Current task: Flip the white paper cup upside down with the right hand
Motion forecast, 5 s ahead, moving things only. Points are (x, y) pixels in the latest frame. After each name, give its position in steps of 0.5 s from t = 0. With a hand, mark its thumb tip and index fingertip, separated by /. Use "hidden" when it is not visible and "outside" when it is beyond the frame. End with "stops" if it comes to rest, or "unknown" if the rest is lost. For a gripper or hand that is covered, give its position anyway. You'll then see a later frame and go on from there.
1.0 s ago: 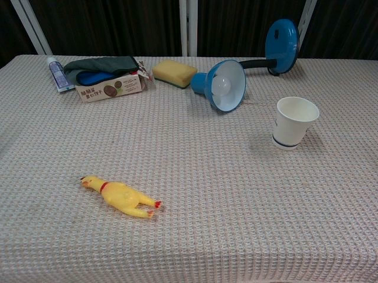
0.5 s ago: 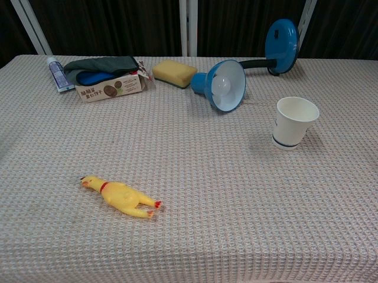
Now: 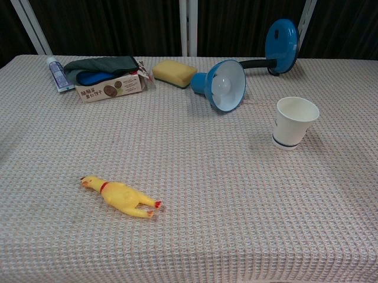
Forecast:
white paper cup: (294, 122) (294, 122) (294, 122) (294, 122) (297, 114) (288, 107) (294, 116) (302, 136) stops
right robot hand: outside (357, 130)/(317, 71) (311, 137)/(272, 86) (301, 136)/(268, 94) (304, 124)/(282, 98) (297, 115)/(283, 86) (303, 124)/(294, 94) (308, 141)/(298, 90) (324, 138)/(298, 65) (335, 135)/(283, 74) (308, 157)/(260, 105)

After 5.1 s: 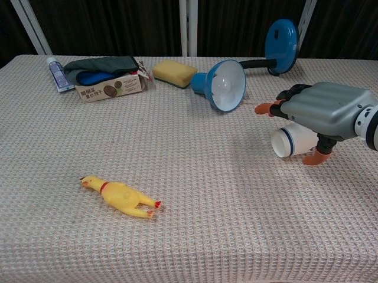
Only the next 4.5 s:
white paper cup: (302, 136) (302, 136) (300, 135) (299, 128) (284, 109) (289, 98) (288, 120) (296, 131) (304, 136) (303, 137)
right robot hand: (303, 161)/(256, 111) (297, 159)/(258, 119) (292, 155)/(264, 128) (291, 147)/(268, 124) (276, 116)/(261, 87) (292, 93)/(281, 67) (292, 116)/(280, 89) (297, 132)/(284, 97) (325, 140)/(310, 81) (355, 137)/(341, 62)

